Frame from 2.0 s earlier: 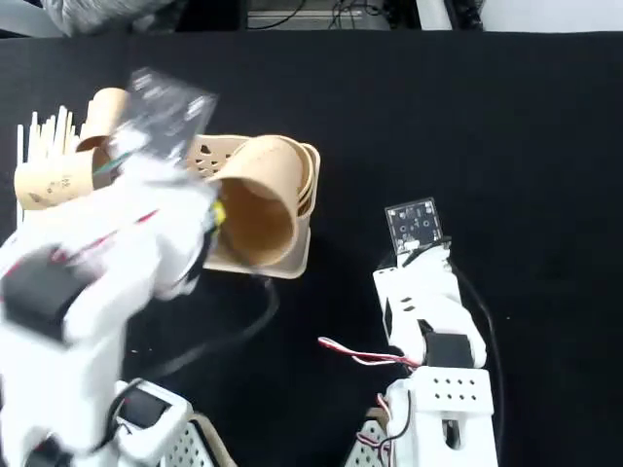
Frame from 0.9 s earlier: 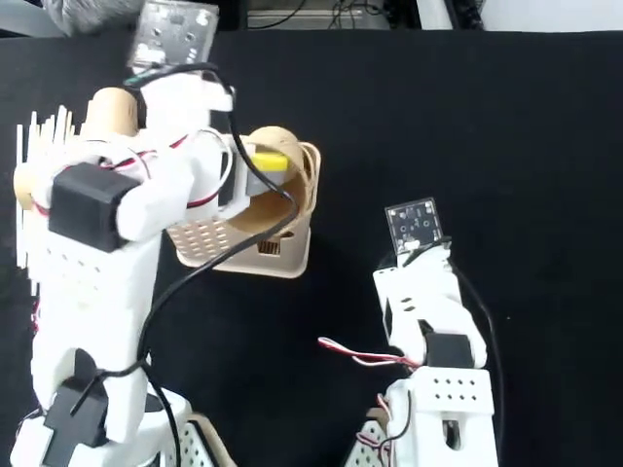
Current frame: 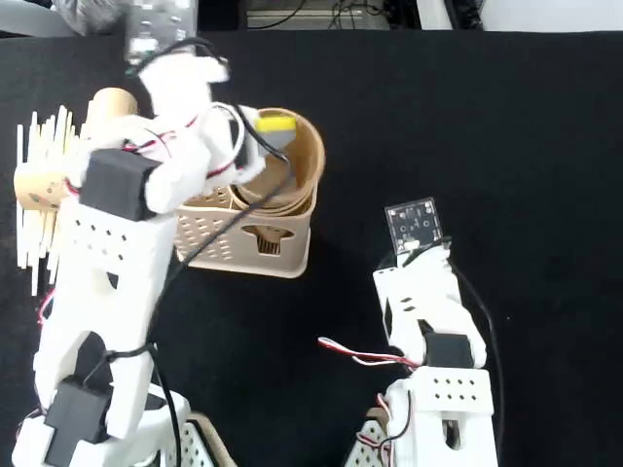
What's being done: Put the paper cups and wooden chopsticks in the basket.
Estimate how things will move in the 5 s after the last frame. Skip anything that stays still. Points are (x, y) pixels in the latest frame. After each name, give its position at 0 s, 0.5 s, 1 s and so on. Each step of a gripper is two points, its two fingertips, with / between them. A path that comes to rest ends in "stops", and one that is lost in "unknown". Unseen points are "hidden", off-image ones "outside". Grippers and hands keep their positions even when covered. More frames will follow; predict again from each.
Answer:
brown paper cup: (279, 158) (270, 174) (270, 174) (270, 174) (270, 174) (270, 174) (270, 174) (270, 174) (270, 174) hidden (270, 174)
brown paper cup: (63, 182) (63, 182) (63, 182) (63, 182) (63, 182) (62, 183) (58, 181) (56, 171) (129, 177) (271, 196) (277, 192)
left gripper: (212, 142)/(295, 125) (87, 129)/(161, 97) (26, 175)/(82, 142) (46, 204)/(98, 181) (66, 203)/(122, 187) (71, 201)/(102, 191) (64, 201)/(73, 197) (57, 209)/(66, 206) (111, 234)/(121, 234) (213, 248)/(222, 251) (218, 227)/(226, 232)

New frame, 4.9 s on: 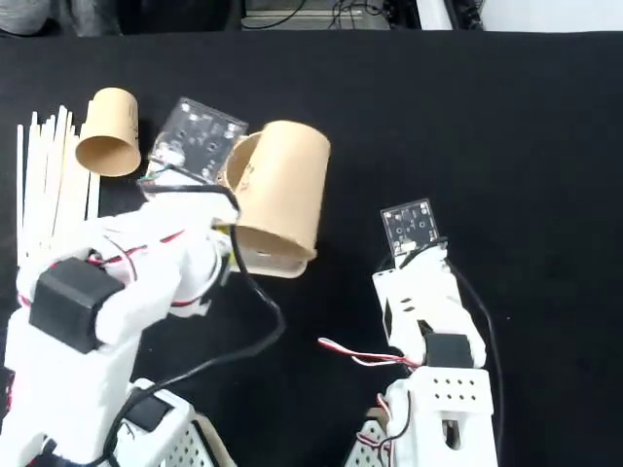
brown paper cup: (278, 191) (269, 197) (251, 218) (239, 294) (235, 320) (231, 339) (235, 327) (238, 307) (241, 288) (236, 288) (230, 293)
left gripper: (220, 230)/(229, 234) (206, 224)/(215, 229) (187, 251)/(195, 257) (173, 308)/(181, 315) (193, 321)/(204, 326) (212, 326)/(224, 329) (223, 302)/(235, 306) (220, 301)/(231, 306) (217, 300)/(227, 305) (209, 297)/(219, 302) (200, 295)/(210, 298)

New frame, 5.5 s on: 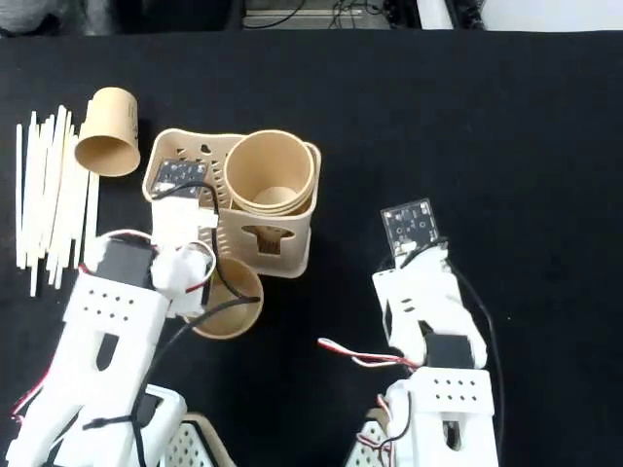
brown paper cup: (224, 298) (201, 278) (233, 223) (259, 189) (251, 172) (257, 171) (267, 167) stops
left gripper: (191, 292)/(201, 295) (153, 261)/(163, 266) (170, 214)/(181, 220) (203, 180)/(215, 185) (205, 168)/(229, 170) (203, 155)/(275, 146) (174, 126)/(262, 104) (59, 148)/(124, 124) (37, 173)/(86, 158) (64, 175)/(113, 173) (67, 171)/(115, 171)

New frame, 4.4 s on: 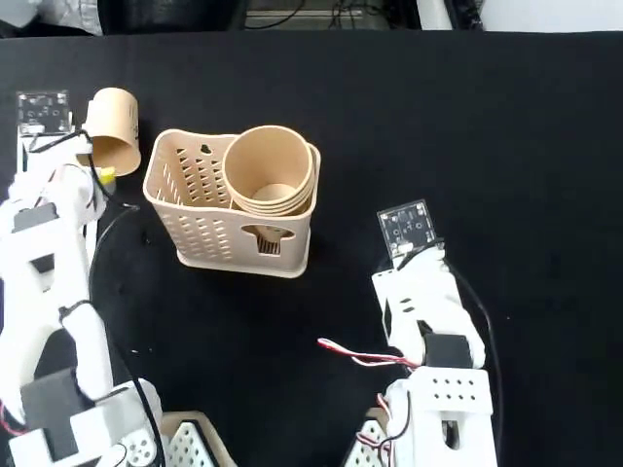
brown paper cup: (110, 132) (110, 132) (110, 132) (110, 132) (110, 132) (110, 132) (109, 132) (107, 131) (100, 137) (92, 143) (102, 153)
left gripper: (63, 175)/(113, 172) (66, 175)/(115, 176) (68, 157)/(115, 149) (69, 156)/(113, 150) (70, 155)/(112, 150) (71, 153)/(109, 151) (75, 151)/(102, 149) (80, 149)/(94, 148) (74, 153)/(85, 152) (65, 159)/(75, 157) (69, 177)/(80, 176)

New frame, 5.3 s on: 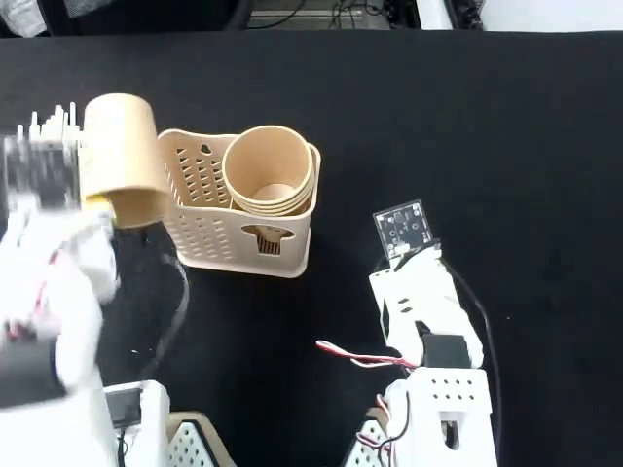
brown paper cup: (124, 161) (140, 182) (164, 195) (206, 201) (236, 196) (252, 183) (265, 173) (264, 174) (268, 166) stops
left gripper: (83, 196)/(95, 197) (88, 212)/(101, 216) (105, 217)/(116, 227) (144, 212)/(155, 223) (177, 201)/(190, 210) (200, 188)/(215, 194) (212, 171)/(235, 174) (191, 137)/(240, 137) (195, 117)/(261, 104) (49, 161)/(81, 145) (4, 176)/(29, 163)

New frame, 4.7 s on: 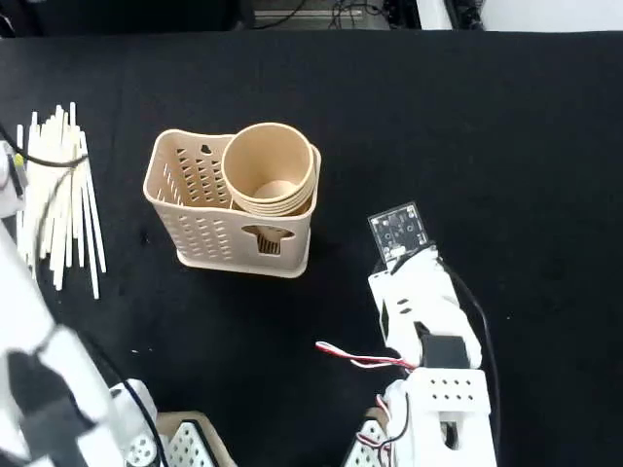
small bunch of wooden chopsticks: (41, 197) (41, 197) (44, 195) (47, 195) (49, 195) (47, 193) (30, 180) (11, 175) hidden (84, 170) (62, 146)
left gripper: (0, 175)/(21, 159) (5, 176)/(32, 165) (22, 177)/(47, 168) (36, 177)/(54, 171) (41, 177)/(54, 173) (41, 173)/(50, 170) (23, 150)/(32, 146) (1, 140)/(11, 137) (38, 142)/(48, 140) (59, 148)/(70, 145) (24, 118)/(37, 111)

